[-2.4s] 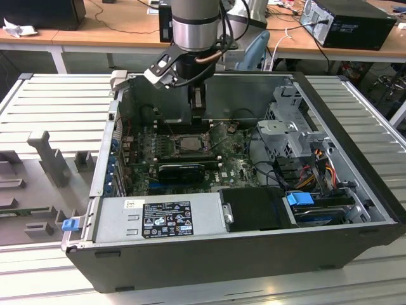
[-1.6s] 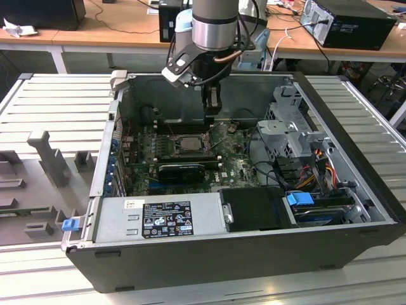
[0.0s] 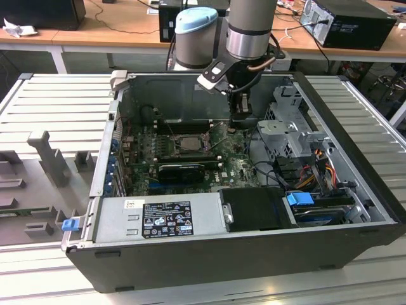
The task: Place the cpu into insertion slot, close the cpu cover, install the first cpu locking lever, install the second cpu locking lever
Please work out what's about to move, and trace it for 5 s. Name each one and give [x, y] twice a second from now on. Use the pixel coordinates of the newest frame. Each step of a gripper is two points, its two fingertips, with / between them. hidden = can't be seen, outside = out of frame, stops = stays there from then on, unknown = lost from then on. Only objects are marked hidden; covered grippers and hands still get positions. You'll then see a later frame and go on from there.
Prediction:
gripper: [233, 129]/[233, 128] [234, 132]/[234, 132] [232, 133]/[232, 132] [228, 133]/[228, 132] [227, 133]/[227, 133] [226, 133]/[226, 133] [226, 133]/[226, 133] [225, 133]/[225, 133] stops

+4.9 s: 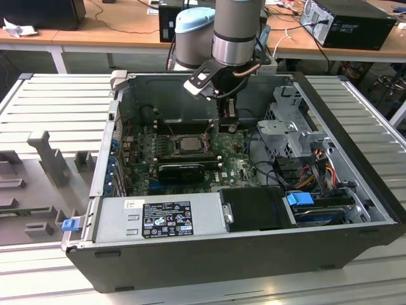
first metal CPU locking lever: [213, 139] [212, 138] [212, 138] [211, 138] [211, 138] [210, 137] [209, 137] [207, 137] [205, 137] [202, 137] [197, 140]
gripper: [223, 133]/[223, 133] [222, 133]/[222, 133] [221, 133]/[221, 133] [220, 133]/[220, 133] [219, 133]/[219, 133] [218, 133]/[218, 133] [216, 133]/[216, 133] [212, 133]/[212, 133] [208, 134]/[208, 134] [204, 137]/[204, 137] [196, 140]/[196, 139]

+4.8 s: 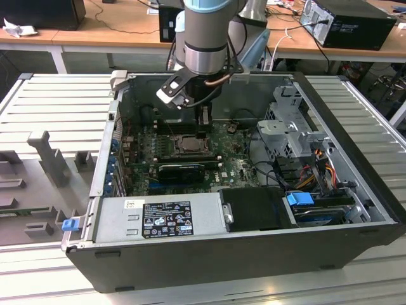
first metal CPU locking lever: [200, 138] [193, 143] [191, 148] stops
gripper: [200, 139]/[200, 139] [192, 140]/[192, 140] [189, 140]/[189, 140] [189, 138]/[189, 138] [189, 129]/[189, 129] [189, 125]/[189, 125] stops

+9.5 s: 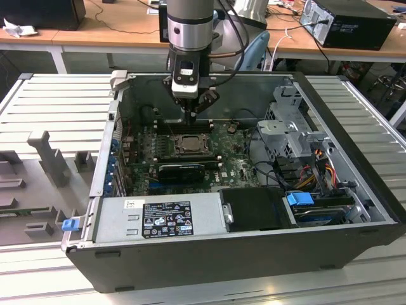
gripper: [190, 124]/[190, 124] [190, 124]/[190, 124] [190, 124]/[190, 124] [190, 124]/[190, 124] [190, 124]/[190, 124] [189, 124]/[189, 124] [188, 124]/[188, 124] [188, 124]/[188, 124] [184, 125]/[184, 125] [177, 125]/[176, 125] [166, 127]/[166, 127]

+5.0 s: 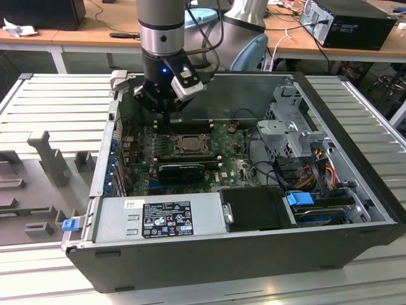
second metal CPU locking lever: [167, 125] [167, 125] [167, 125] [167, 125] [168, 125] [172, 125] [181, 126] [188, 129] stops
gripper: [166, 127]/[166, 127] [159, 128]/[159, 128] [158, 127]/[158, 127] [158, 124]/[158, 124] [158, 122]/[158, 122] [165, 121]/[165, 121] [179, 123]/[179, 123] [184, 122]/[184, 122] [186, 124]/[185, 124] [188, 125]/[187, 125] [191, 126]/[191, 126]

